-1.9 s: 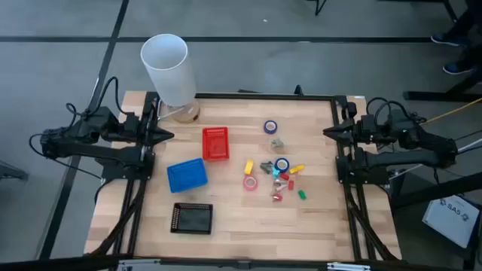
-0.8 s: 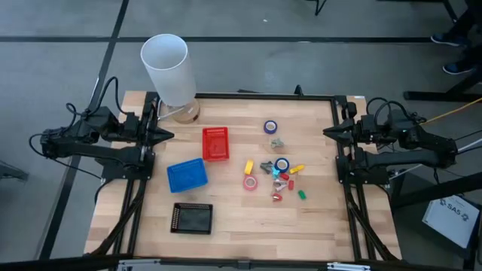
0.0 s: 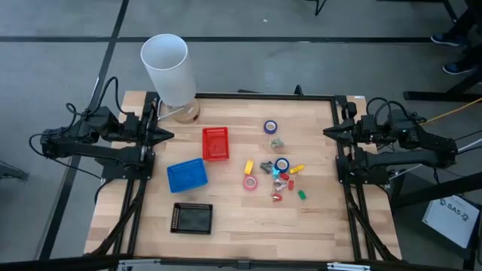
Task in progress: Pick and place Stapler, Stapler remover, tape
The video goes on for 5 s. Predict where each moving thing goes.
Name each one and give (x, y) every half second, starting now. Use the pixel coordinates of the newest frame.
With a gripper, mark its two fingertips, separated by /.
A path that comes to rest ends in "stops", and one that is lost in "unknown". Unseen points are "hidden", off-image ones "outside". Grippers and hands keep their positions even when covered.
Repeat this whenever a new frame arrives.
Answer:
robot's right gripper: (322, 133)/(322, 131) (322, 130)/(322, 128) (287, 138)/(288, 136) (287, 152)/(287, 150) (279, 152)/(279, 150) (271, 157)/(271, 155) (267, 146)/(268, 143) (268, 137)/(268, 129) (267, 132)/(268, 124) stops

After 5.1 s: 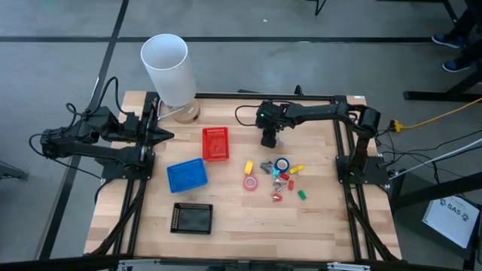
robot's right gripper: (266, 133)/(268, 127) (272, 130)/(274, 126) (270, 132)/(271, 128) (270, 130)/(270, 130) (258, 135)/(258, 135) (239, 134)/(239, 134) (245, 140)/(245, 138) (248, 140)/(248, 135) (251, 139)/(251, 131) (254, 138)/(253, 131) (256, 137)/(255, 130)

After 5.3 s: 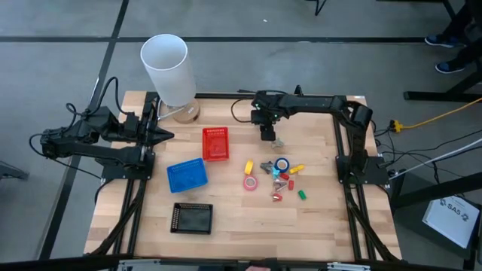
dark blue tape roll: hidden hidden hidden hidden hidden hidden (226, 128) (218, 138) stops
robot's right gripper: (261, 129)/(261, 122) (260, 127)/(260, 120) (256, 122)/(256, 115) (260, 124)/(260, 117) (259, 125)/(259, 123) (247, 128)/(247, 126) (225, 134)/(225, 132) (218, 145)/(217, 143) (213, 145)/(213, 143) (215, 144)/(215, 142) (219, 145)/(218, 141)

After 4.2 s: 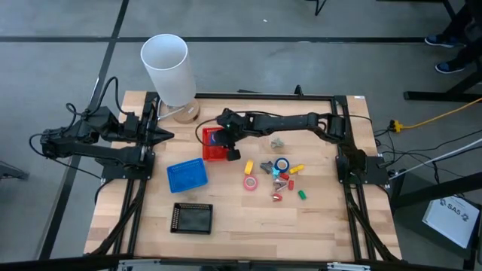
robot's right gripper: (216, 145)/(215, 143) (216, 144)/(216, 141) (219, 144)/(218, 139) (219, 146)/(218, 139) (222, 159)/(220, 151) (231, 197)/(229, 187) (245, 204)/(243, 195) (255, 188)/(253, 179) (260, 191)/(259, 182) (258, 189)/(257, 180) (251, 191)/(250, 182)

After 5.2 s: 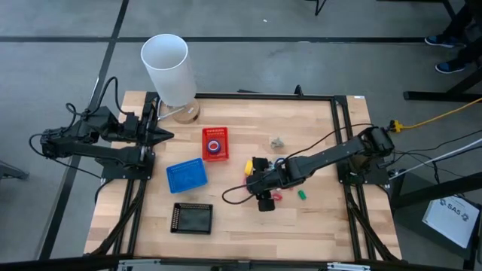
pink tape roll: (250, 183) hidden hidden hidden hidden hidden hidden (233, 170) (228, 164) (220, 153) (215, 145)
robot's right gripper: (251, 192)/(250, 183) (250, 193)/(249, 185) (251, 189)/(251, 182) (251, 186)/(251, 185) (248, 186)/(248, 185) (244, 182)/(244, 181) (237, 178)/(237, 177) (234, 176)/(234, 175) (233, 173)/(233, 172) (224, 163)/(224, 161) (215, 147)/(215, 145)

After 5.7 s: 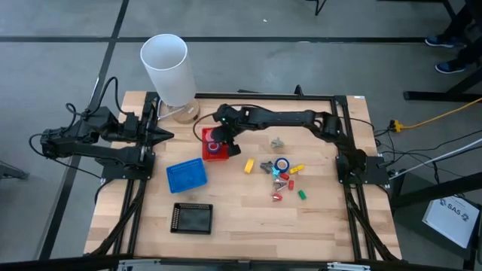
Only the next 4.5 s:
robot's right gripper: (215, 142)/(215, 141) (220, 137)/(219, 135) (223, 139)/(221, 134) (224, 142)/(222, 135) (239, 151)/(237, 143) (245, 164)/(244, 156) (246, 167)/(242, 159) (251, 166)/(244, 159) (253, 170)/(246, 163) (250, 173)/(244, 166)

